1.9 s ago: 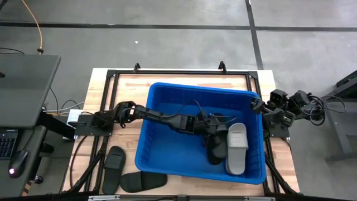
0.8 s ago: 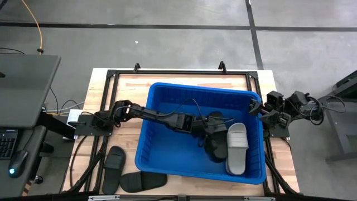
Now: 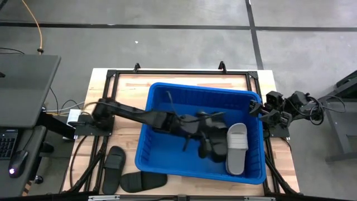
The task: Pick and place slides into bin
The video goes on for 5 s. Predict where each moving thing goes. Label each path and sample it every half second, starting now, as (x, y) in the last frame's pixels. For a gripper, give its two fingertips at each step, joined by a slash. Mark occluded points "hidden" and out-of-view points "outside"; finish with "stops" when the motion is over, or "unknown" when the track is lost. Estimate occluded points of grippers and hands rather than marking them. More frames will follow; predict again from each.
narrow black slide: (114, 170) (114, 170) (114, 170) (114, 170) (114, 170) (114, 170) (114, 170) (114, 170) (113, 170) (112, 167) (112, 154)
left gripper: (219, 130)/(213, 145) (170, 113)/(171, 130) (141, 120)/(142, 134) (125, 127)/(123, 139) (116, 140)/(109, 149) (113, 151)/(101, 156) (115, 155)/(102, 160) (118, 156)/(105, 162) (118, 159)/(108, 163) (114, 159)/(111, 160) (113, 146)/(110, 147)
right gripper: (250, 107)/(250, 114) (249, 107)/(250, 114) (243, 112)/(247, 116) (238, 112)/(243, 115) (236, 111)/(240, 113) (235, 110)/(239, 112) (233, 109)/(237, 112) stops

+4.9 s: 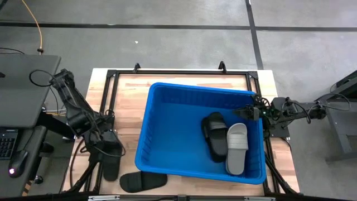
narrow black slide: (112, 156) (109, 146) (109, 135) (120, 135) (143, 139) (178, 133) (189, 136) stops
left gripper: (113, 148)/(110, 149) (110, 138)/(107, 139) (108, 128)/(106, 130) (114, 127)/(112, 129) (136, 130)/(134, 132) (173, 123)/(171, 125) (188, 126)/(186, 127) (191, 127)/(189, 128) (191, 130)/(189, 131) (194, 127)/(186, 129) (189, 132)/(184, 138)
right gripper: (232, 112)/(236, 114) (233, 114)/(237, 116) (237, 113)/(241, 115) (247, 106)/(250, 108) (250, 103)/(252, 108) (249, 103)/(252, 108) (248, 103)/(250, 109) (247, 103)/(249, 110) (246, 103)/(247, 111) (246, 103)/(247, 111) (242, 107)/(247, 114)

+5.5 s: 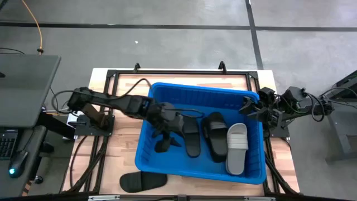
left gripper: (185, 137)/(181, 146) (169, 147)/(166, 159) (148, 156)/(145, 166) (127, 165)/(124, 172) (123, 173)/(122, 179) (130, 177)/(129, 182) (129, 178)/(128, 184) (135, 180)/(134, 184) (137, 183)/(136, 186) (138, 183)/(137, 185) (140, 177)/(139, 180)
right gripper: (239, 111)/(247, 117) (236, 112)/(244, 117) (233, 112)/(241, 116) (232, 111)/(239, 116) (231, 110)/(237, 115) (231, 110)/(237, 115) (230, 110)/(236, 114) (230, 110)/(236, 114) (230, 109)/(235, 113) (229, 111)/(234, 114) (227, 116)/(233, 120)

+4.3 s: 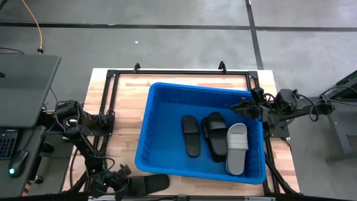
black slide with ribbed strap: (146, 185) (147, 181) (149, 178) (166, 162) (176, 153) (176, 156) (176, 158) (177, 155) (181, 152) (186, 141) (187, 122)
left gripper: (137, 185)/(137, 187) (139, 179)/(138, 182) (141, 174)/(140, 176) (156, 156)/(155, 158) (166, 146)/(165, 149) (167, 148)/(165, 150) (167, 149)/(165, 151) (169, 147)/(167, 149) (172, 143)/(168, 148) (172, 132)/(166, 140) (154, 113)/(151, 121)
right gripper: (229, 108)/(234, 112) (228, 114)/(233, 118) (226, 120)/(232, 123) (218, 126)/(223, 129) (206, 134)/(211, 137) (195, 143)/(201, 148) (186, 150)/(193, 156) (187, 149)/(193, 156) (190, 149)/(194, 154) (195, 140)/(197, 143) (195, 122)/(196, 125)

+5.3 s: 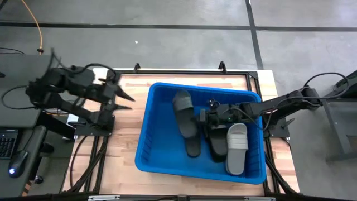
black slide with ribbed strap: (186, 115) (187, 127) (188, 134) stops
left gripper: (135, 101)/(133, 109) (121, 91)/(120, 99) (113, 85)/(112, 93) (113, 86)/(112, 93) (113, 86)/(112, 94) (112, 85)/(111, 93) (115, 89)/(114, 97) (123, 102)/(120, 110) (123, 102)/(121, 109) (125, 101)/(123, 108) (128, 103)/(126, 109)
right gripper: (193, 118)/(194, 121) (193, 128)/(194, 131) (193, 134)/(194, 137) (193, 134)/(194, 137) (194, 133)/(195, 138) (193, 126)/(196, 133) (197, 120)/(201, 127) (210, 115)/(215, 122) (227, 108)/(231, 114) (246, 98)/(249, 105) (252, 100)/(256, 107)

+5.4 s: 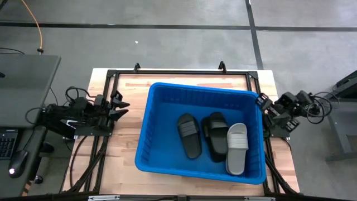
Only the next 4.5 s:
left gripper: (131, 104)/(129, 111) (131, 104)/(130, 110) (132, 103)/(131, 109) (133, 100)/(133, 106) (135, 101)/(135, 107) stops
right gripper: (257, 102)/(261, 108) (257, 109)/(260, 115) (256, 116)/(260, 123) (248, 120)/(252, 127) (246, 126)/(250, 131) (245, 128)/(250, 133) stops

